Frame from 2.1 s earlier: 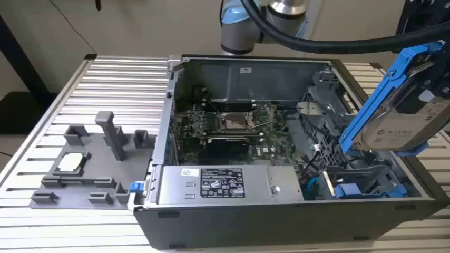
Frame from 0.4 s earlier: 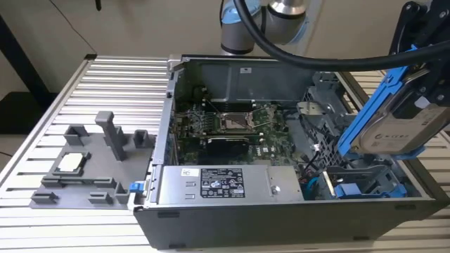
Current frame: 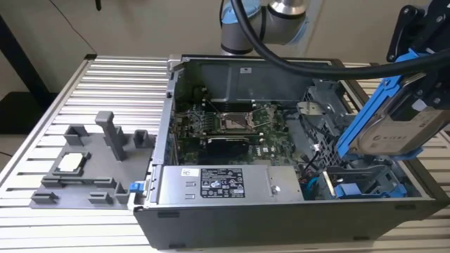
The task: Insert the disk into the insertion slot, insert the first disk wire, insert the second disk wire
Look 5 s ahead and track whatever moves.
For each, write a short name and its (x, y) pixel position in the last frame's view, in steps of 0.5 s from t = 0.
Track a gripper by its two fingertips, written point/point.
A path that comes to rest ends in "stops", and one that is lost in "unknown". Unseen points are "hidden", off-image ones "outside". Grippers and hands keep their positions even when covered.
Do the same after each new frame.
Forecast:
hard disk in blue caddy: (406, 110) (403, 113) (401, 115) (399, 117) (397, 118) (395, 120) (394, 121) (392, 124) (390, 127) (389, 130) (389, 134)
gripper: (388, 105)/(399, 118) (386, 106)/(397, 120) (384, 108)/(395, 121) (382, 109)/(392, 122) (380, 110)/(390, 123) (378, 110)/(387, 124) (375, 113)/(384, 126) (373, 116)/(382, 129) (372, 119)/(381, 132) (372, 123)/(381, 136) (373, 128)/(382, 141)

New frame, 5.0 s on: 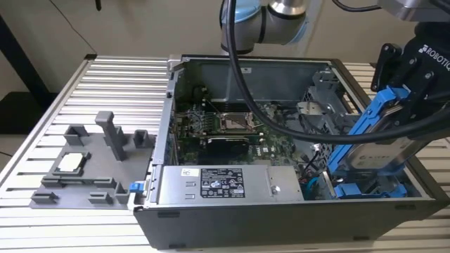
hard disk in blue caddy: (389, 134) (388, 136) (387, 138) (384, 141) (382, 144) (381, 146) (380, 148) (378, 151) (375, 155) (372, 159) (368, 163)
gripper: (373, 128)/(382, 141) (373, 130)/(382, 144) (371, 131)/(380, 144) (369, 133)/(377, 146) (367, 136)/(376, 149) (369, 137)/(377, 150) (370, 139)/(378, 152) (368, 142)/(376, 155) (365, 146)/(373, 159) (362, 150)/(370, 162) (359, 153)/(367, 166)

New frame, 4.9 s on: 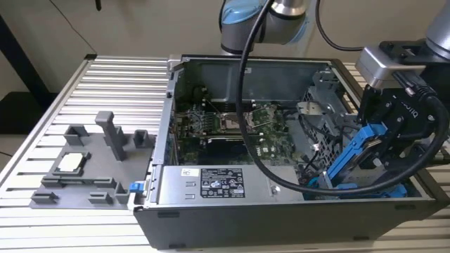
hard disk in blue caddy: (369, 162) (365, 167) (361, 172) (357, 177) (354, 181) stops
gripper: (360, 152)/(367, 165) (357, 156)/(364, 168) (355, 158)/(363, 170) (355, 158)/(362, 171) (355, 156)/(364, 172) (359, 151)/(369, 168) (364, 144)/(375, 162) (367, 142)/(378, 159) (374, 139)/(385, 156) (380, 136)/(391, 153) (381, 136)/(393, 153)

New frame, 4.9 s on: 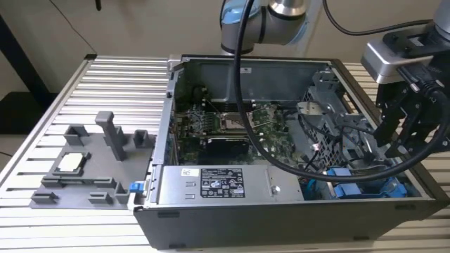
gripper: (381, 136)/(393, 153) (381, 136)/(392, 152) (381, 134)/(392, 151) (382, 132)/(393, 148) (380, 127)/(391, 143) (382, 133)/(395, 148) stops

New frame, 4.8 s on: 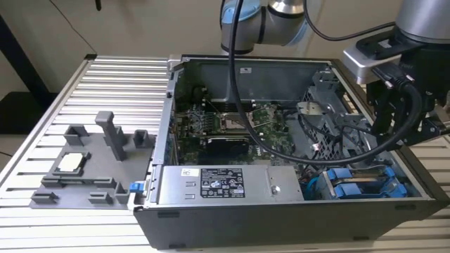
gripper: (379, 132)/(392, 146) (380, 133)/(391, 146) (383, 137)/(388, 143) (383, 138)/(388, 142) (384, 140)/(388, 144) (387, 142)/(391, 146) (388, 144)/(392, 148) (387, 145)/(391, 150) (385, 148)/(389, 153) (385, 155)/(390, 160) (383, 154)/(387, 159)

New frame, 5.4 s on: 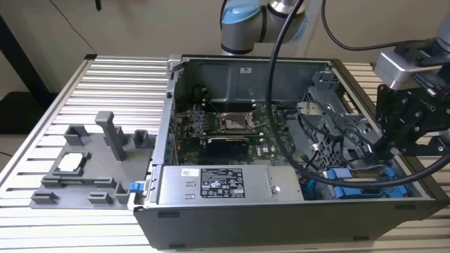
gripper: (380, 151)/(384, 156) (378, 149)/(382, 154) (379, 151)/(382, 156) (380, 153)/(383, 157) (378, 155)/(381, 159) (378, 156)/(381, 161) (378, 158)/(381, 163) (377, 159)/(380, 164) stops

